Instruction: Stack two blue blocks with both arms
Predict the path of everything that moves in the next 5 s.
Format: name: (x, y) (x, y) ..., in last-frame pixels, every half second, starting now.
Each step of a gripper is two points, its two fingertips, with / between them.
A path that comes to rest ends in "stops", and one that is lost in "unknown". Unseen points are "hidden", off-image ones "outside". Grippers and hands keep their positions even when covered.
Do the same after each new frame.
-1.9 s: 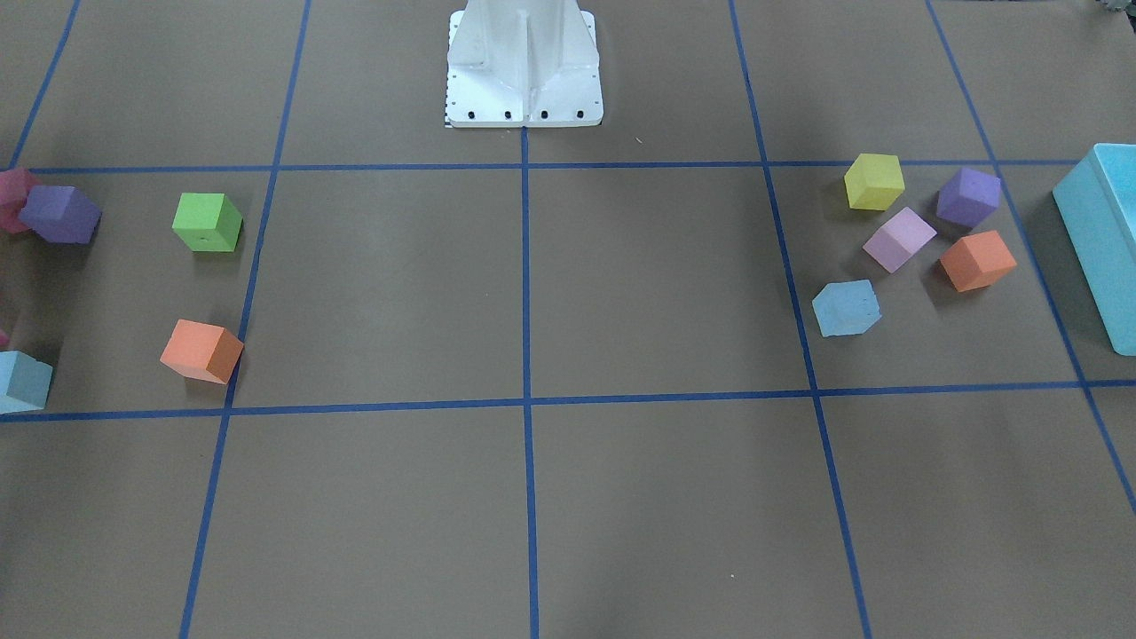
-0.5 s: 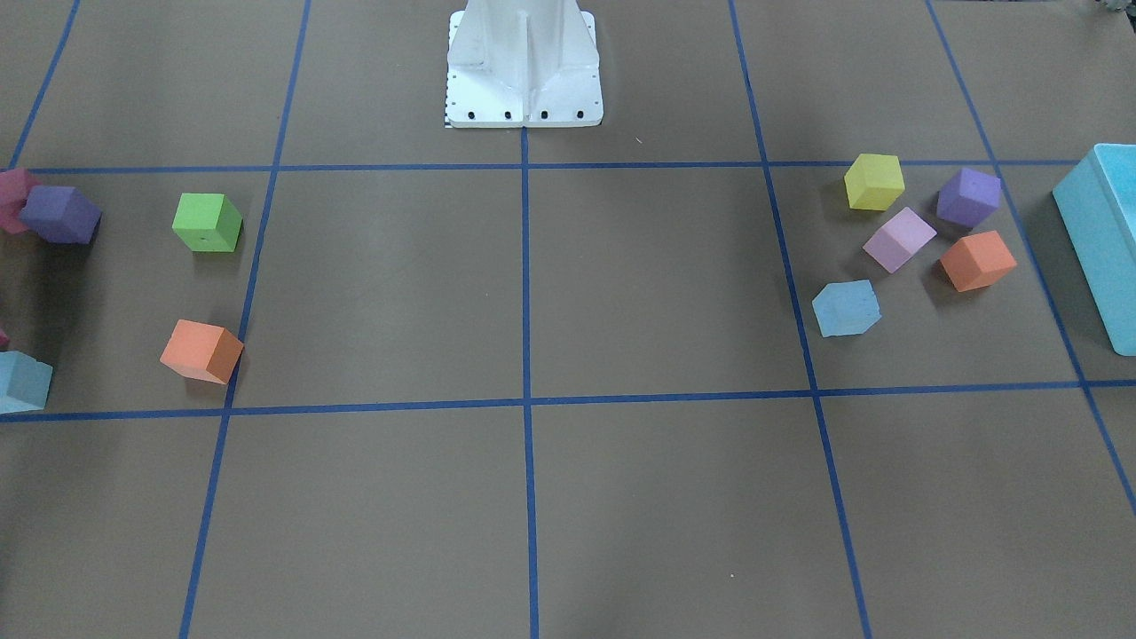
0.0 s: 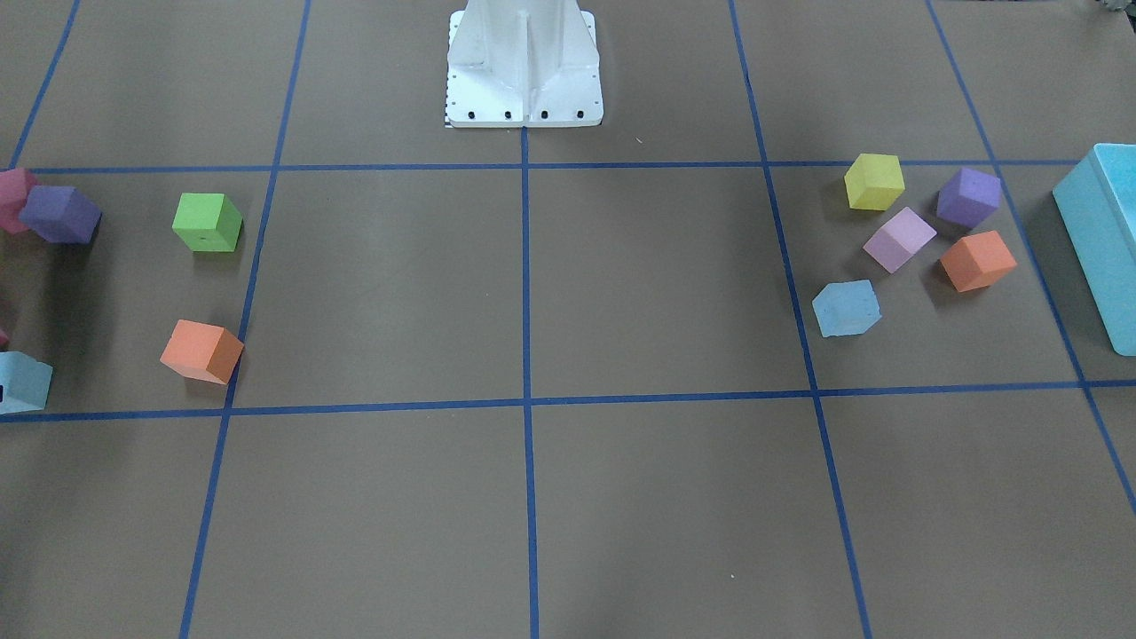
light blue block: (20, 383) (20, 383) (20, 383) (20, 384) (22, 386) (48, 379) (112, 356) (189, 332) (313, 297) (434, 263) (459, 269)
robot's left gripper: outside outside outside outside outside outside outside/(1125, 235) (1029, 283)/(963, 283) (939, 323)/(879, 328) (899, 340)/(845, 348) (874, 325)/(821, 334)
robot's right gripper: outside (7, 402)/outside (15, 394)/outside (28, 391)/outside (30, 392)/outside (43, 400)/outside (79, 393)/(28, 402) (234, 333)/(183, 334) (382, 292)/(335, 290) (460, 266)/(416, 263) (502, 269)/(460, 265)

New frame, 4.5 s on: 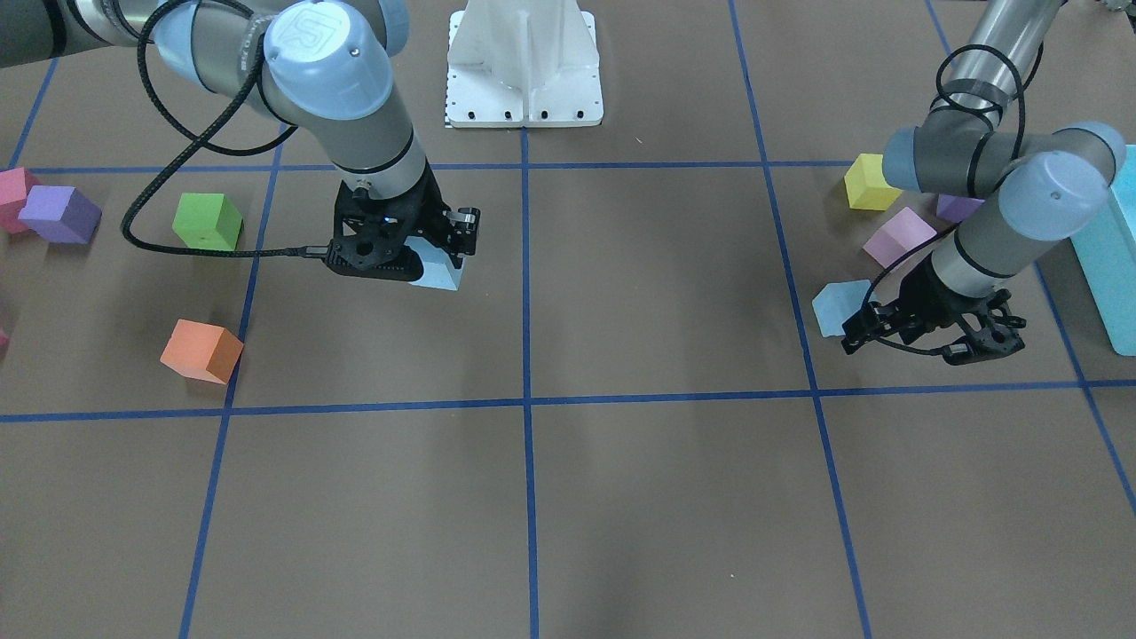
light blue block: (433, 263) (458, 269) (483, 275) (508, 281) (512, 286) (516, 292) stops
robot's left gripper: (901, 340)/(847, 348) (874, 326)/(822, 335) (880, 308)/(828, 317) (881, 302)/(827, 313) (889, 281)/(833, 298) (899, 277)/(844, 297) stops
robot's right gripper: (458, 267)/(414, 263) (501, 268)/(459, 265) (523, 286)/(482, 282) (525, 286)/(485, 282) (525, 287)/(484, 283) (523, 309)/(483, 305) (541, 303)/(502, 301) (544, 300)/(505, 299) (542, 300)/(504, 300) (546, 300)/(495, 301) (554, 295)/(491, 298)

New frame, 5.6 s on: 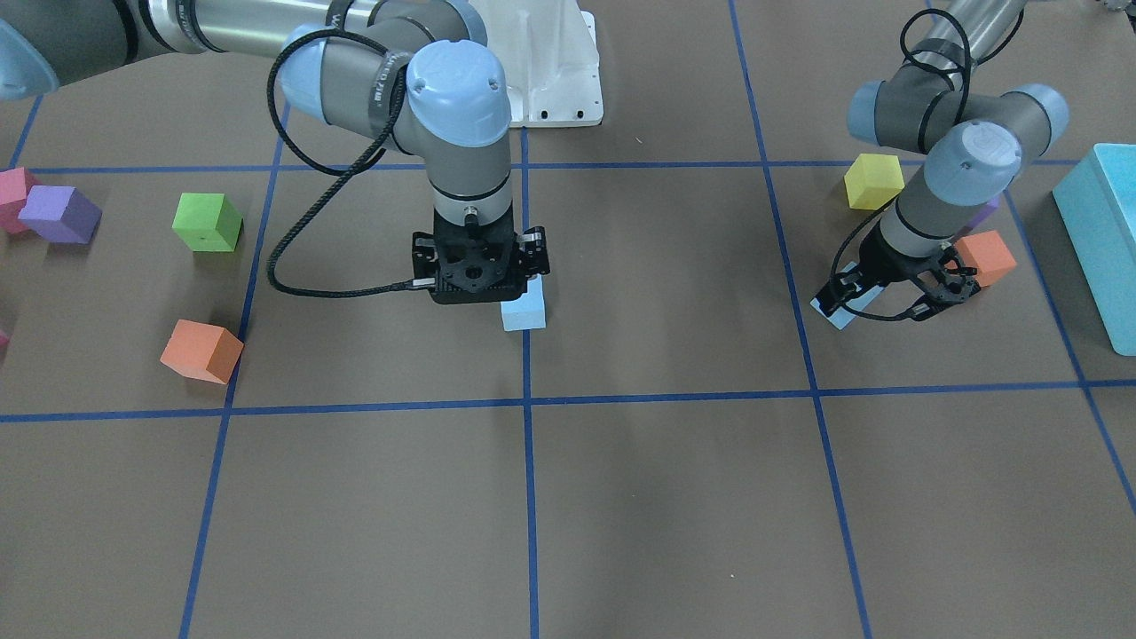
light blue block: (845, 300) (835, 299) (826, 297) (771, 290) (679, 278) (588, 266) (551, 271) (524, 278) stops
robot's left gripper: (871, 290)/(824, 312) (862, 291)/(817, 311) (848, 295)/(817, 308) (799, 287)/(764, 300) (706, 273)/(664, 279) (608, 263)/(565, 267) (550, 276)/(508, 281) (542, 292)/(501, 296) (549, 292)/(508, 297) (546, 286)/(506, 290) (546, 281)/(506, 284)
robot's right gripper: (510, 295)/(438, 301) (395, 321)/(314, 331) (179, 350)/(86, 366) outside outside outside outside outside stops

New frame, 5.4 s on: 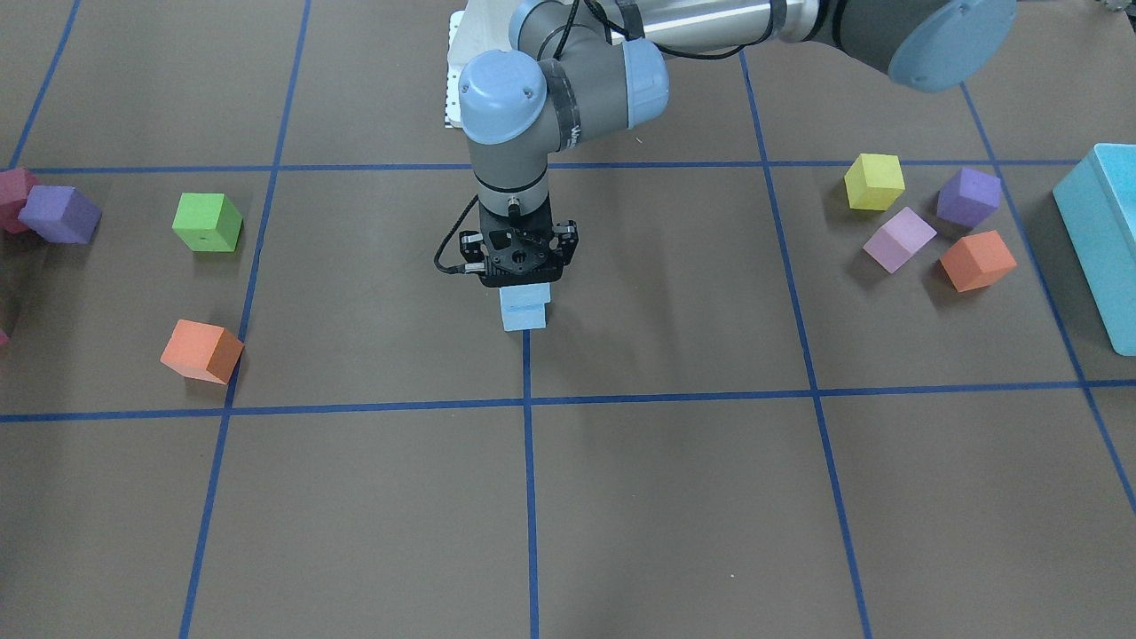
robot's left gripper: (545, 280)/(505, 284) (550, 278)/(500, 283) (557, 263)/(491, 266) (671, 239)/(595, 233) (926, 263)/(840, 245) outside/(1077, 237) outside outside outside stops

